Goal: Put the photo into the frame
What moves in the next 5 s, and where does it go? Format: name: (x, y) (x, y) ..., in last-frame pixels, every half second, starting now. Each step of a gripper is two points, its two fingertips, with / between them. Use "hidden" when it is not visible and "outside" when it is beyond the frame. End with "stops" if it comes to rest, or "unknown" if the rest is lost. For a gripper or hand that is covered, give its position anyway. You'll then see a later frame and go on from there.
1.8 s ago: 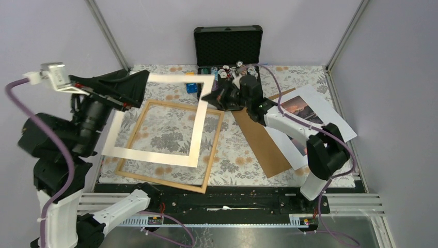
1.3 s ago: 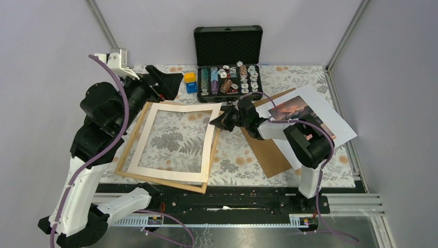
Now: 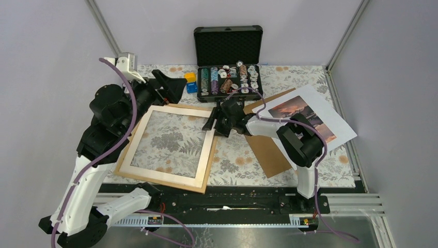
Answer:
landscape photo with white border: (302, 125) (302, 125) (302, 125) (302, 125) (302, 125) (302, 122) (301, 119) (300, 116) (299, 114) (296, 119) (296, 119)
robot's left gripper: (164, 78)/(185, 77) (174, 84)/(194, 83) (213, 108)/(228, 106) (273, 137)/(287, 136) (282, 139)/(295, 137) (280, 139)/(293, 134) (280, 139)/(293, 134) (280, 139)/(293, 134) (276, 140)/(290, 137) (275, 128)/(289, 127) (275, 128)/(288, 126)
robot's right gripper: (202, 128)/(213, 134) (216, 123)/(230, 126) (250, 113)/(265, 120) (330, 131)/(336, 149) (330, 138)/(333, 156) (325, 131)/(327, 147) (323, 122)/(324, 136) (313, 128)/(314, 139) (318, 123)/(318, 125) (312, 127)/(314, 133) (322, 119)/(327, 134)

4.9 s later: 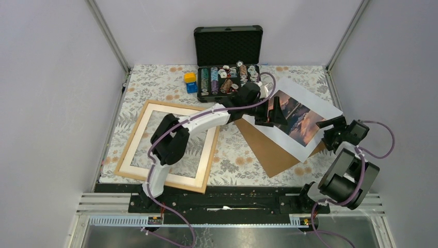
landscape photo with white border: (296, 119) (296, 119) (296, 117) (293, 112) (294, 113) (298, 110) (302, 108) (280, 83) (246, 66) (188, 91) (151, 124)
robot's left gripper: (274, 125)/(288, 123) (271, 134)/(285, 132) (270, 132)/(283, 129) (268, 130)/(281, 127) (268, 130)/(281, 127) (267, 130)/(281, 128) (260, 104)/(275, 108) (229, 89)/(248, 92) (181, 72)/(203, 71) (124, 68)/(143, 66) (104, 71)/(122, 67)
robot's right gripper: (318, 122)/(323, 138) (334, 115)/(341, 131) (326, 110)/(333, 125) (317, 105)/(320, 119) (312, 107)/(312, 120) (314, 115)/(314, 117) (324, 109)/(324, 109) (315, 70)/(315, 70) (228, 46)/(228, 46) (186, 70)/(186, 70) (185, 135)/(185, 135)

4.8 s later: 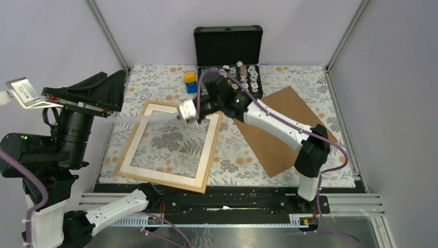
landscape photo with white border: (146, 119) (159, 132) (172, 145) (177, 150) (176, 148) (174, 147) stops
robot's left gripper: (109, 70)/(127, 67) (122, 73)/(142, 69) (145, 74)/(167, 71) (171, 72)/(193, 70) (167, 74)/(189, 72) (164, 75)/(186, 73) (166, 76)/(188, 74) stops
robot's right gripper: (177, 117)/(177, 117) (195, 149)/(188, 140) (221, 163)/(212, 144) (217, 149)/(230, 143) (219, 147)/(222, 151) (215, 137)/(215, 137) (213, 133)/(214, 134) (210, 134)/(210, 134) (209, 132)/(209, 132) (205, 128)/(207, 128) (199, 129)/(204, 132)

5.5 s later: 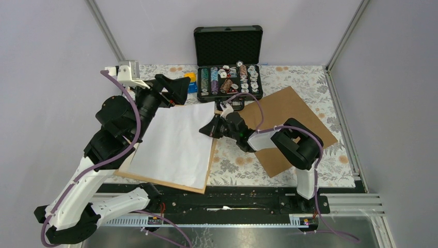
landscape photo with white border: (173, 143) (171, 140) (167, 138) (165, 139) (160, 137) (156, 137) (158, 140) (163, 141) (169, 143) (171, 144) (172, 145)
robot's left gripper: (167, 77)/(188, 76) (167, 78)/(189, 76) (168, 78)/(190, 76) (168, 77)/(190, 76) (165, 78)/(187, 76) (165, 78)/(187, 76) (166, 77)/(187, 76) (166, 78)/(187, 76) (168, 77)/(189, 76) (172, 80)/(193, 79) (182, 86)/(203, 85)
robot's right gripper: (199, 130)/(199, 130) (191, 127)/(191, 127) (180, 128)/(180, 128) (178, 133)/(178, 133) (174, 130)/(174, 130) (170, 127)/(170, 127) (176, 132)/(176, 132) (178, 135)/(182, 134) (184, 130)/(200, 130) (208, 129)/(226, 128) (211, 135)/(223, 137)

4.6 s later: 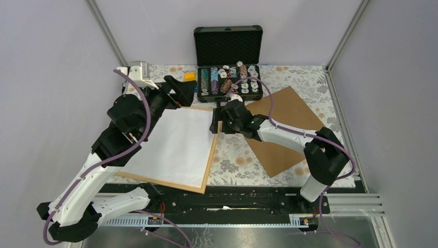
landscape photo with white border: (172, 145) (172, 145) (175, 145) (180, 147) stops
wooden picture frame: (172, 144) (172, 144) (175, 145) (180, 147) stops
robot's left gripper: (174, 81)/(195, 80) (182, 87)/(203, 86) (181, 91)/(201, 87) (198, 118)/(211, 110) (207, 116)/(218, 108) (211, 121)/(222, 113) (216, 109)/(227, 101) (218, 116)/(228, 108) (221, 105)/(233, 98) (262, 135)/(276, 136) (268, 139)/(282, 136)
robot's right gripper: (210, 128)/(227, 128) (208, 133)/(219, 135) (217, 134)/(223, 134) (223, 133)/(227, 133) (224, 132)/(227, 133) (224, 132)/(227, 133) (223, 131)/(230, 132) (224, 130)/(231, 132) (246, 113)/(264, 116) (314, 125)/(325, 141) (324, 123)/(334, 139)

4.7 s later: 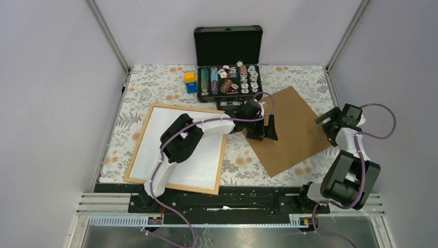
brown backing board: (284, 129) (291, 130) (294, 135) (294, 136) (295, 136) (295, 136) (295, 136) (294, 134) (293, 131) stops
robot's left gripper: (263, 138)/(278, 138) (272, 140)/(285, 136) (276, 148)/(289, 147) (264, 136)/(278, 135) (258, 132)/(271, 132) (256, 130)/(268, 128) (256, 130)/(268, 127) (256, 129)/(268, 126) (254, 128)/(266, 125) (247, 117)/(261, 117) (242, 112)/(257, 114)
robot's right gripper: (318, 122)/(329, 138) (329, 126)/(338, 143) (316, 124)/(324, 140) (295, 138)/(304, 154) (280, 165)/(293, 182) (280, 167)/(293, 184) (279, 170)/(291, 187) (280, 165)/(292, 183) (285, 151)/(295, 169) (286, 140)/(300, 154) (299, 144)/(312, 160)

